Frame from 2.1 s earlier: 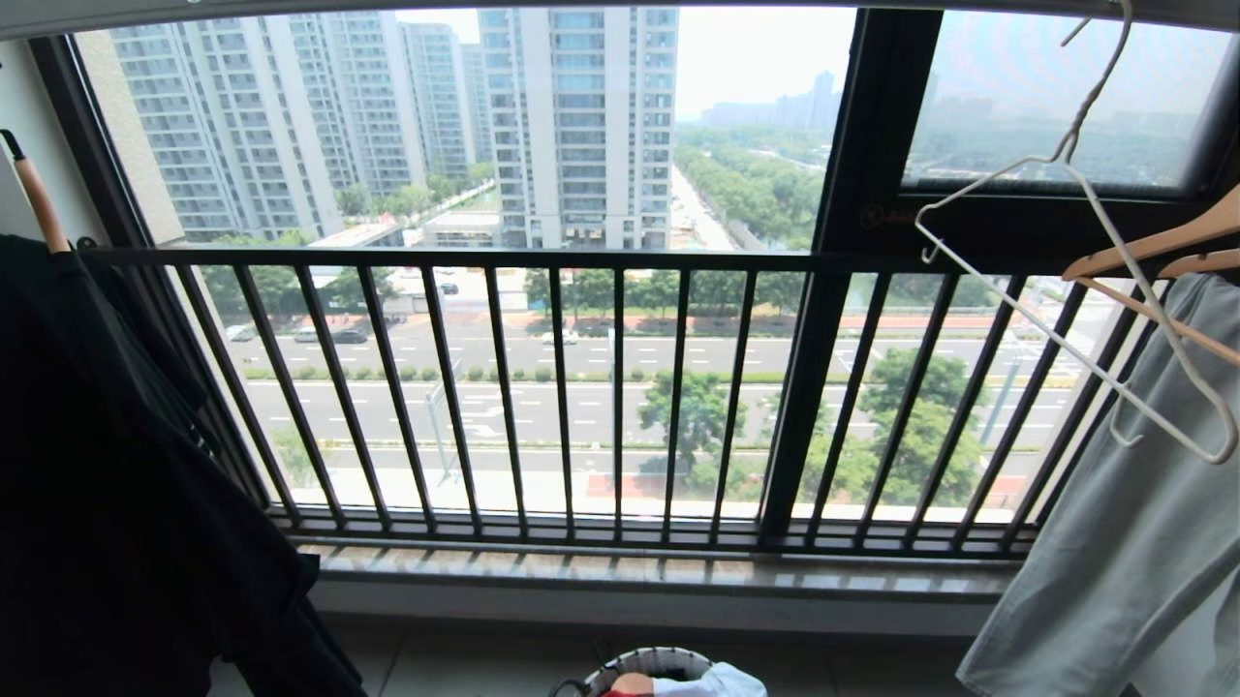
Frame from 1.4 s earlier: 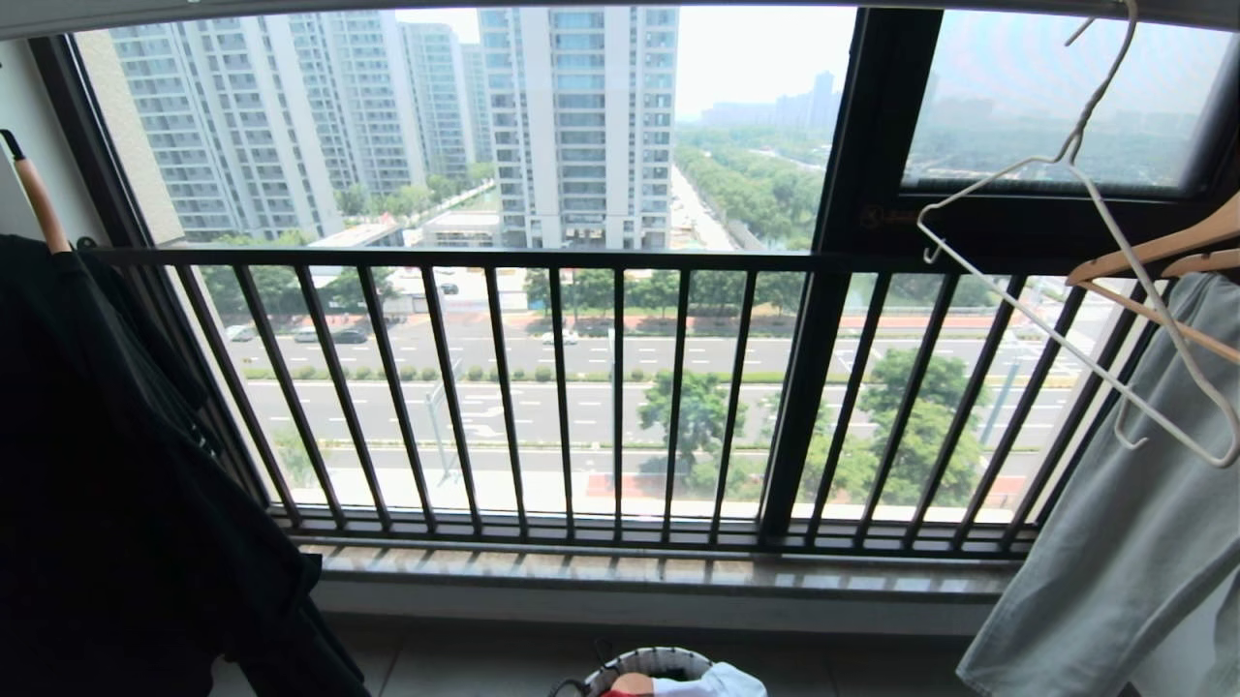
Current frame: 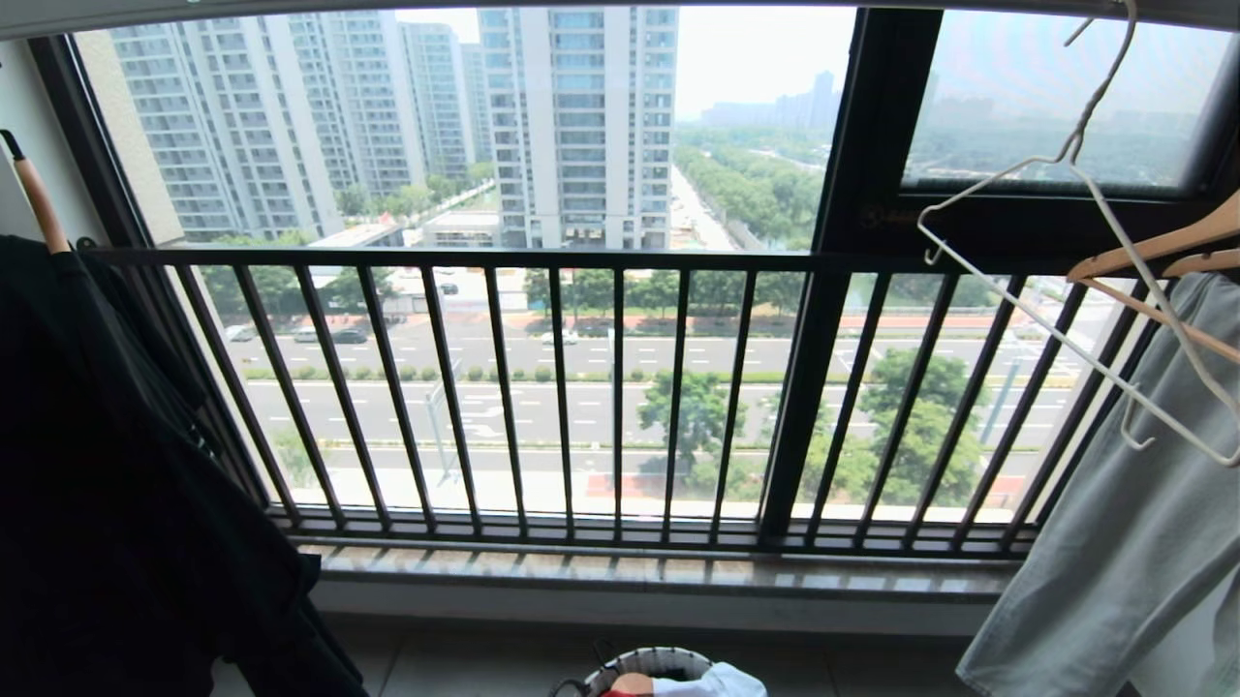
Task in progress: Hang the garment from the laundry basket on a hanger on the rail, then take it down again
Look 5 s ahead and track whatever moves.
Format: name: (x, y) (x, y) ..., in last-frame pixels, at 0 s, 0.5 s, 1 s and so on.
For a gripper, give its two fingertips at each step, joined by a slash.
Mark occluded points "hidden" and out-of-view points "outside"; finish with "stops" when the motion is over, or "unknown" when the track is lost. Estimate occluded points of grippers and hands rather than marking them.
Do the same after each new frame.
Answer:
white wire hanger: (1093, 250) (1093, 250) (1093, 250) (1093, 248) (1094, 249) (1093, 248) (1086, 246) (1098, 244) (1133, 244) (1146, 241) (1161, 226)
robot's right gripper: outside outside (1212, 203)/(1237, 202) (1075, 220)/(1151, 215) (1008, 247)/(1108, 240) (996, 264)/(1105, 256) (995, 274)/(1100, 265) (1048, 271)/(1065, 269) (1059, 268)/(1078, 265) (1077, 263)/(1097, 259) (1096, 248)/(1115, 244)

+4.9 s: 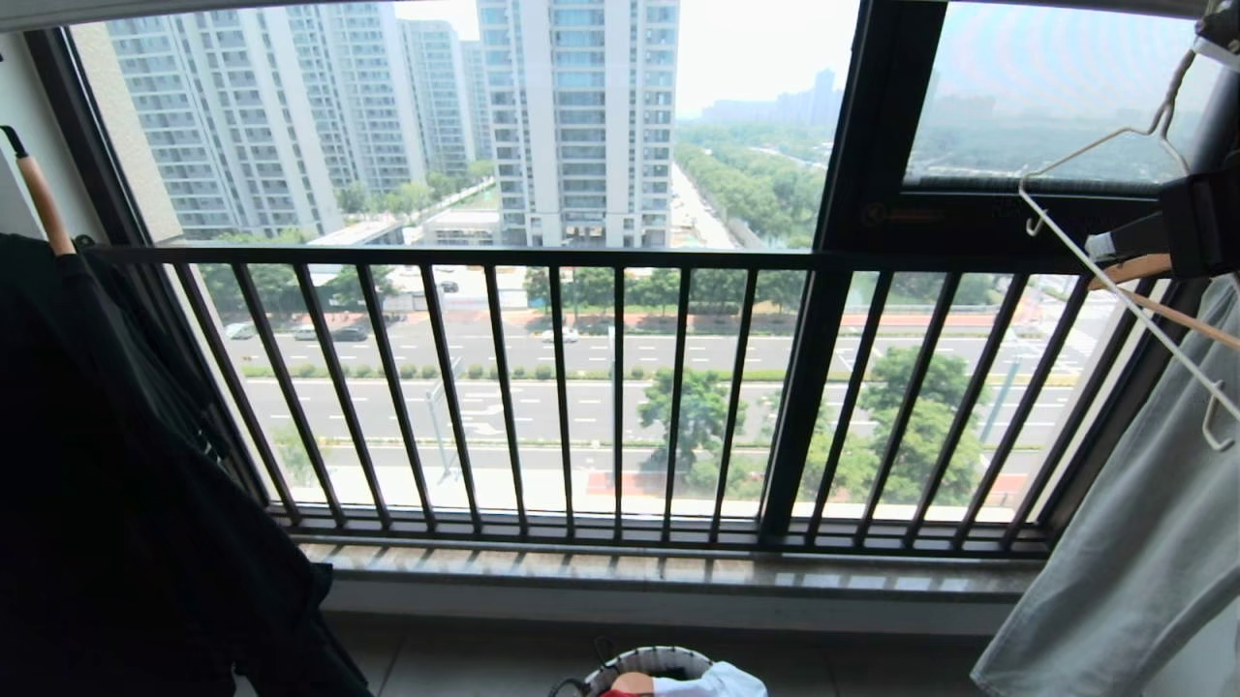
white wire hanger: (1157, 228) (1188, 210) (1142, 162) (1098, 223) (1041, 298) (950, 364) (913, 374) (906, 377) (906, 373) stops
robot's right gripper: (1093, 249)/(1113, 246) (1112, 219)/(1130, 215) (1145, 185)/(1151, 184) (1173, 203)/(1177, 202) (1064, 347)/(1065, 345) (966, 403)/(964, 400) (929, 402)/(928, 399) stops

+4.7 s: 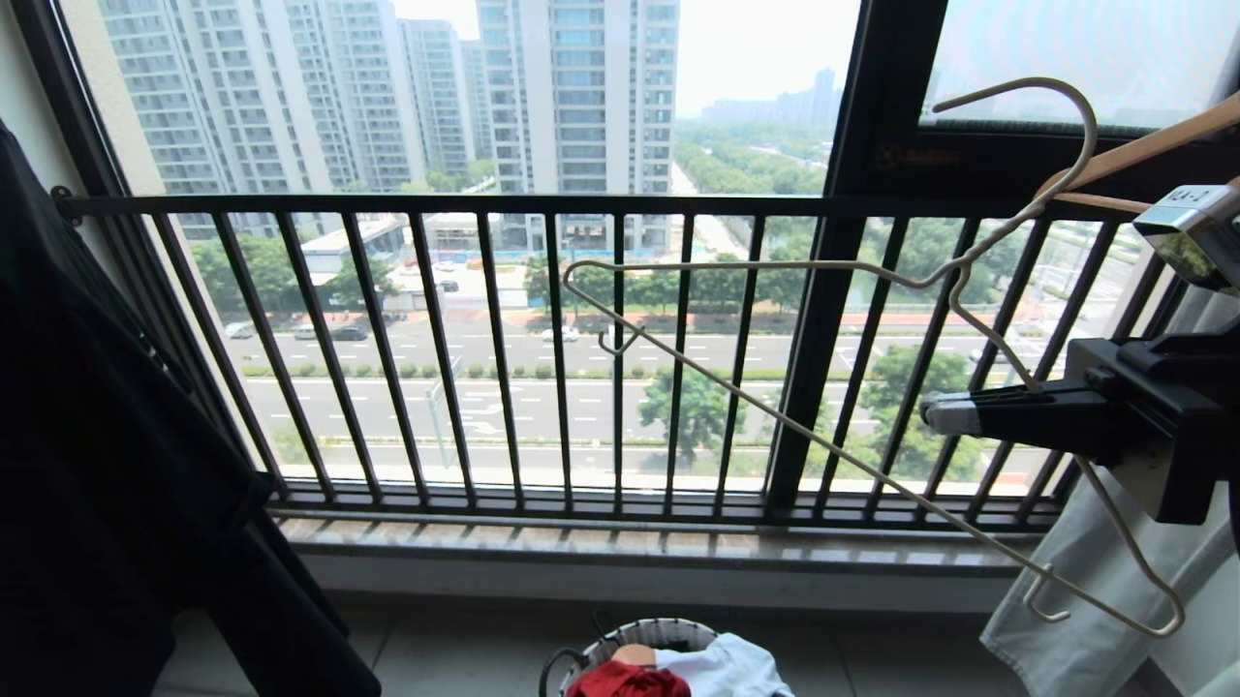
white wire hanger: (909, 364) (909, 365) (909, 365) (909, 363) (913, 360) (931, 348) (944, 335) (952, 331) (963, 325) (957, 333) (952, 341)
red shirt: (628, 687) (628, 679) (628, 663) (628, 645) (628, 631) (628, 631) (628, 631) (629, 627) (630, 618) (631, 610) (631, 603)
robot's right gripper: (931, 407)/(930, 404) (931, 407)/(929, 403) (932, 409)/(931, 406) (932, 406)/(931, 403) (935, 405)/(933, 401) (956, 385)/(954, 382) (964, 382)/(963, 379) (970, 380)/(968, 377) (986, 381)/(984, 377) (987, 389)/(985, 385) (979, 407)/(976, 402)

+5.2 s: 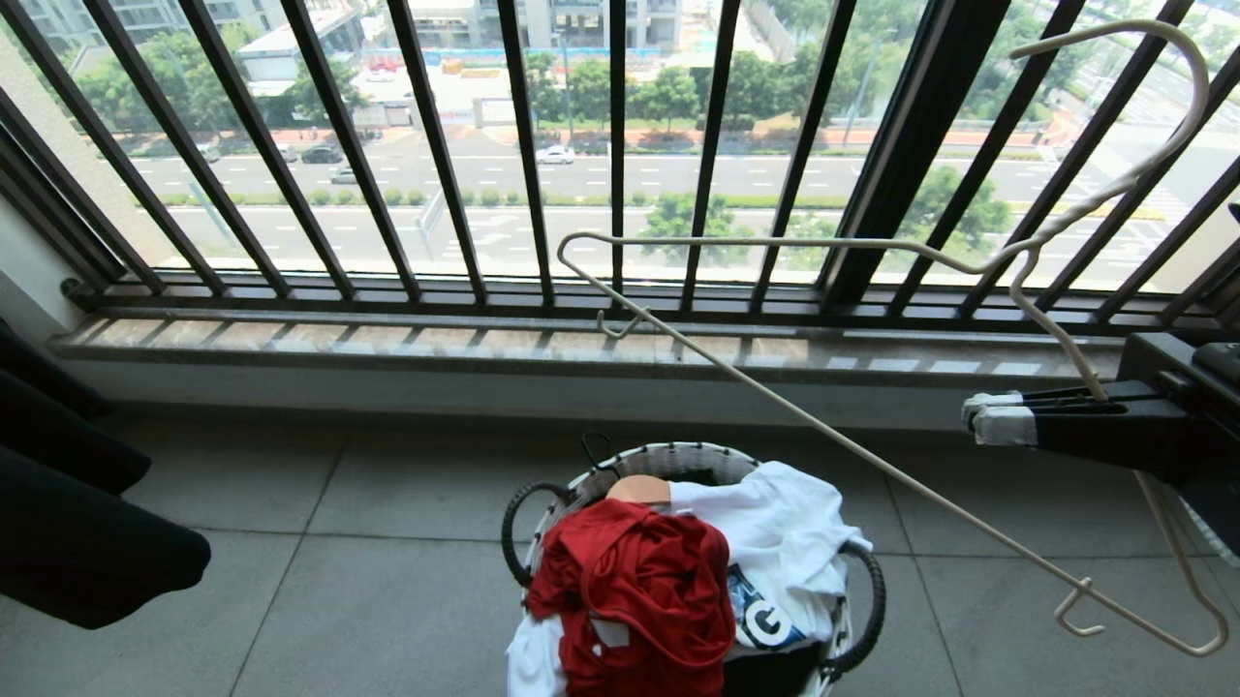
white wire hanger: (949, 345) (951, 343) (984, 324) (1004, 309) (1019, 296) (1007, 302) (994, 302) stops
robot's left gripper: outside outside outside outside (82, 635)/(86, 636) (461, 508)/(463, 509) (575, 550)/(622, 565) (560, 562)/(629, 586) (585, 583)/(590, 585) (559, 673)/(564, 676) (550, 695)/outside
robot's right gripper: (980, 413)/(977, 408) (980, 416)/(977, 411) (1009, 399)/(1006, 395) (1036, 386)/(1033, 381) (1056, 378)/(1053, 373) (1026, 376)/(1024, 371) (1013, 366)/(1011, 362) stops

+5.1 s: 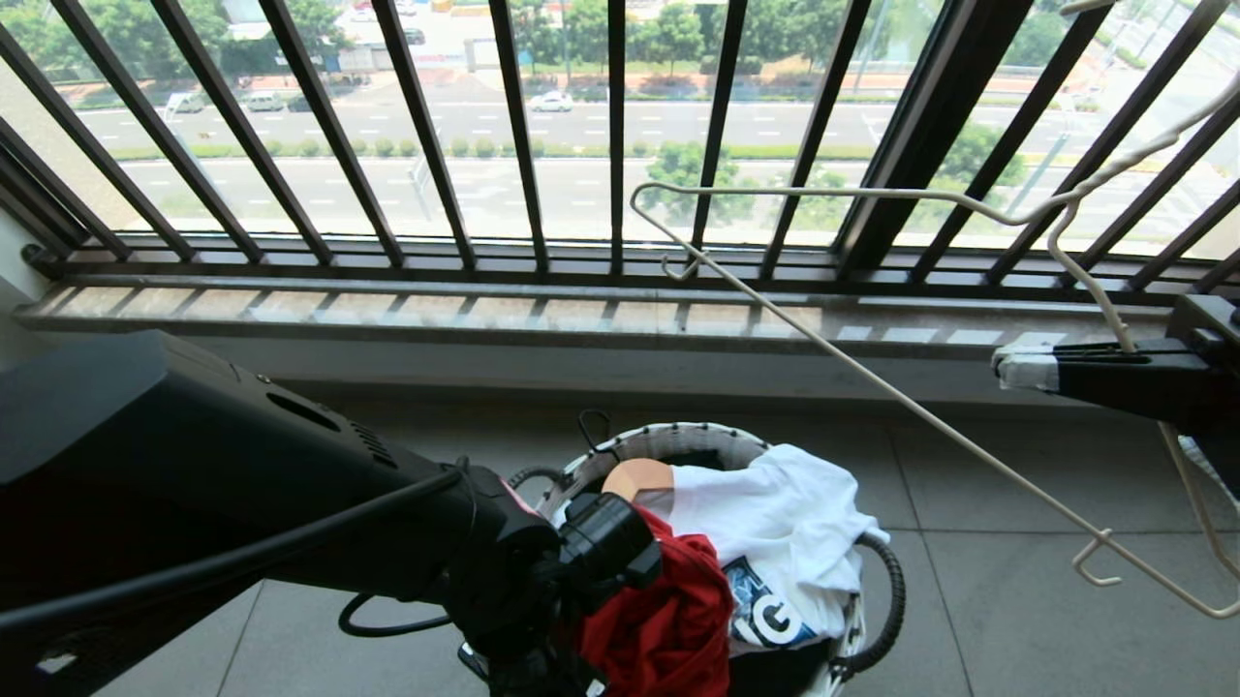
robot's left gripper: (547, 694)/outside (519, 631)/(585, 679) (549, 576)/(581, 596) (581, 556)/(605, 568) (553, 553)/(620, 590) (521, 543)/(602, 590) (494, 532)/(580, 588) (493, 537)/(578, 596) (502, 535)/(588, 593) (512, 540)/(595, 595) (524, 548)/(577, 583)

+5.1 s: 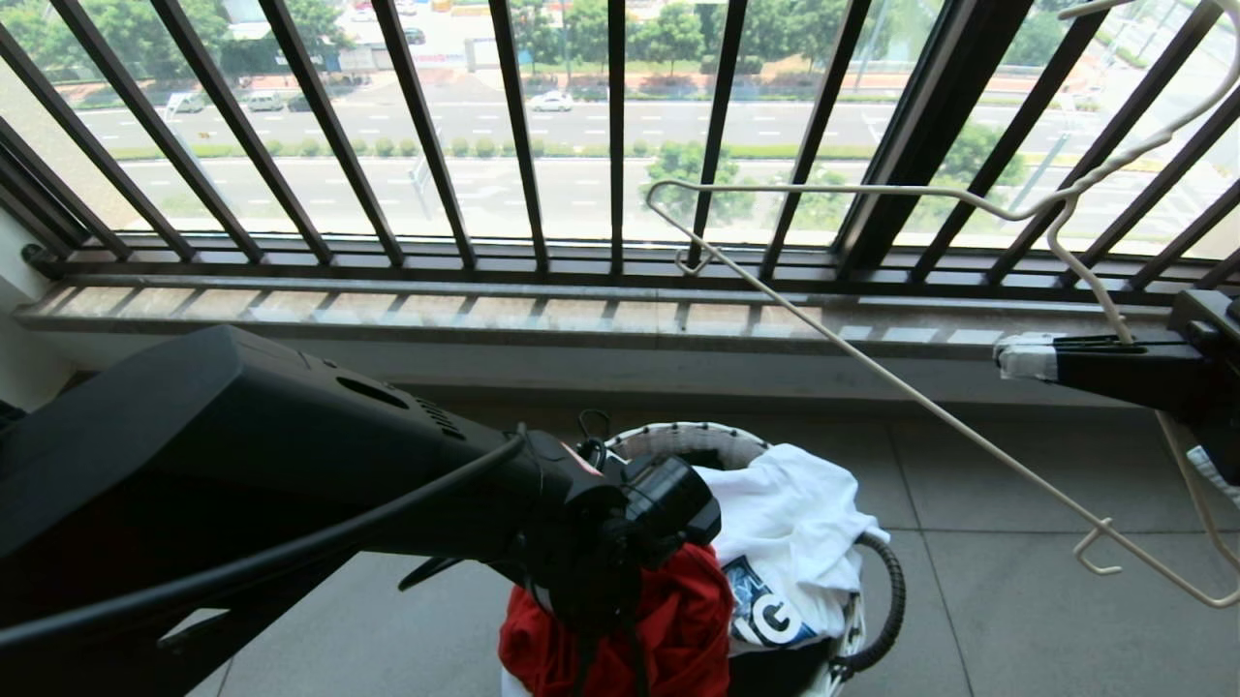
robot's left gripper: (528, 549)/(570, 577) (545, 554)/(549, 556) (549, 528)/(553, 531) (580, 503)/(585, 505) (591, 478)/(596, 479) (582, 467)/(587, 468) (575, 446)/(579, 447) (570, 442)/(575, 444) (569, 438)/(573, 439) (569, 440)/(573, 441) (550, 422)/(554, 422)
robot's right gripper: (1010, 352)/(1009, 348) (1010, 352)/(1009, 348) (1012, 351)/(1011, 347) (1003, 354)/(1002, 351) (997, 353)/(997, 350) (997, 353)/(996, 350) (988, 355)/(987, 352) (989, 349)/(988, 347) (986, 351)/(986, 348) (986, 349)/(986, 347) (978, 342)/(978, 340)

